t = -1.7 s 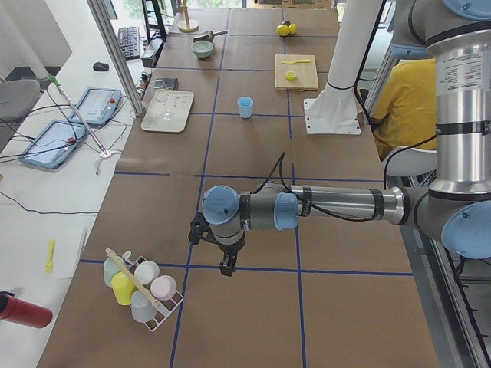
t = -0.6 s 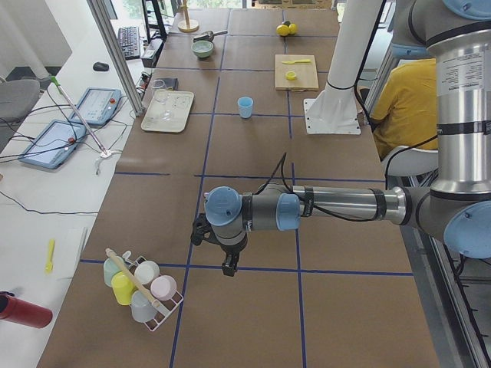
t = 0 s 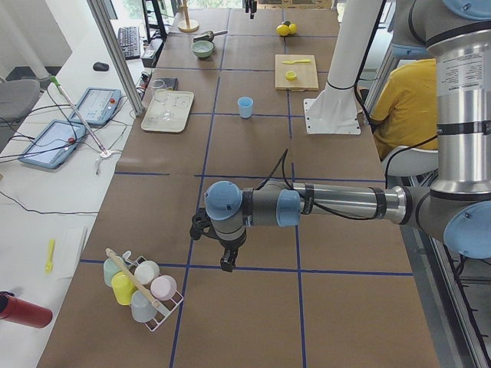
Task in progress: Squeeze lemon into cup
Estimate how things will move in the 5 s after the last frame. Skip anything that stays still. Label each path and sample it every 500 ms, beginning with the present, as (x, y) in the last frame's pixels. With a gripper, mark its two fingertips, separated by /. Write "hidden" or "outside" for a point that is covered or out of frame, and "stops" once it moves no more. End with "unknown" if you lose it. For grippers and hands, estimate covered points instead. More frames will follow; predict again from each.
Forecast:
robot's right gripper: (251, 18)/(246, 12) (259, 33)/(256, 27) (275, 57)/(273, 49) (286, 74)/(285, 66) (288, 79)/(287, 70) (289, 80)/(288, 71) (290, 80)/(288, 71) (289, 79)/(288, 71) (289, 79)/(288, 72) (289, 79)/(288, 73) (287, 75)/(287, 70)

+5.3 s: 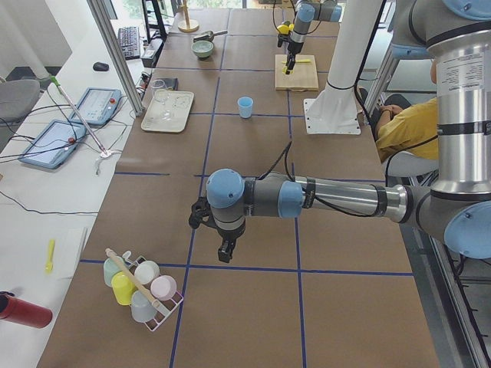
yellow lemon half: (288, 71) (274, 76) (258, 84) (241, 94) (242, 97) hidden hidden hidden hidden hidden hidden
robot's left gripper: (229, 256)/(239, 230) (229, 257)/(239, 230) (229, 257)/(239, 231) (230, 257)/(239, 231) (229, 257)/(239, 231) (229, 257)/(239, 231) (229, 257)/(239, 231) (229, 258)/(238, 231) (223, 255)/(234, 230) (222, 252)/(234, 227) (212, 227)/(222, 204)
robot's right gripper: (286, 74)/(286, 68) (277, 79)/(278, 72) (253, 87)/(255, 80) (235, 98)/(239, 90) (237, 100)/(240, 93) (239, 100)/(241, 95) (241, 102)/(245, 91) (243, 94)/(246, 83) (231, 65)/(231, 55) (231, 30)/(227, 21) (248, 7)/outside

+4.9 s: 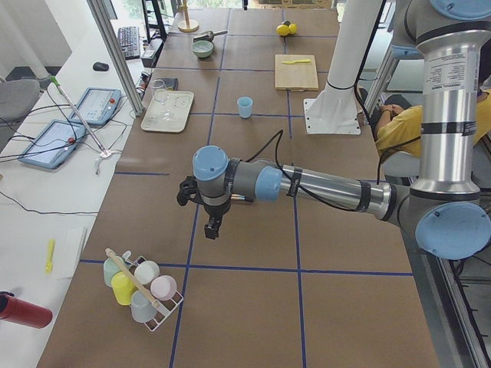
metal muddler with black tip: (229, 197) (229, 197) (229, 197) (229, 197) (229, 197) (229, 197) (229, 197) (229, 197) (229, 197) (228, 197) (225, 180)
robot's left gripper: (216, 235)/(226, 211) (206, 188)/(215, 168) (196, 148)/(208, 132) (196, 146)/(207, 129) (197, 150)/(208, 134) (209, 176)/(215, 160) (213, 195)/(217, 183) (217, 201)/(220, 189) (218, 202)/(222, 191) (218, 201)/(220, 193) (217, 195)/(219, 190)
robot's right gripper: (245, 10)/(243, 1) (254, 4)/outside stops

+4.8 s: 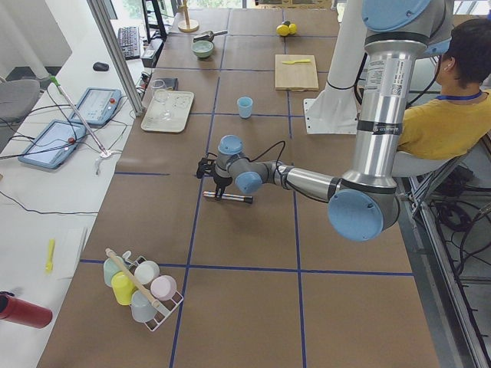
metal muddler with black tip: (228, 197) (222, 161) (217, 124) (218, 92) (227, 68) (232, 76) (235, 81) (237, 87) (238, 92) (234, 91) (229, 90)
robot's left gripper: (218, 199)/(219, 195) (215, 180)/(217, 175) (207, 125)/(210, 121) (208, 86)/(213, 82) (220, 63)/(225, 59) (226, 70)/(230, 67) (232, 77)/(236, 74) (232, 86)/(237, 83) (235, 83)/(239, 80) (233, 65)/(237, 63) (226, 66)/(230, 64)

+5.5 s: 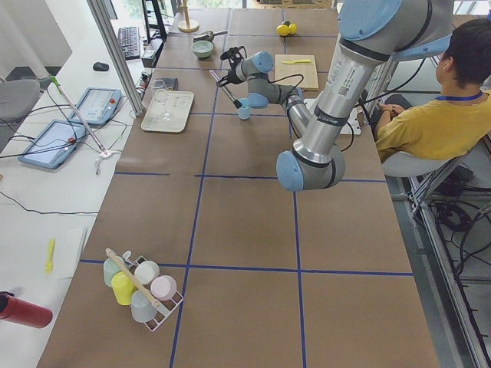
metal muddler with black tip: (226, 89) (230, 119) (233, 150) (236, 169) (237, 177) (238, 185) (239, 189) hidden hidden hidden (239, 189)
robot's left gripper: (217, 85)/(221, 83) (212, 115)/(215, 112) (222, 151)/(223, 147) (228, 183)/(228, 179) (228, 192)/(230, 188) (221, 193)/(226, 183) (200, 196)/(212, 181) (202, 237)/(215, 216) (221, 277)/(233, 251) stops

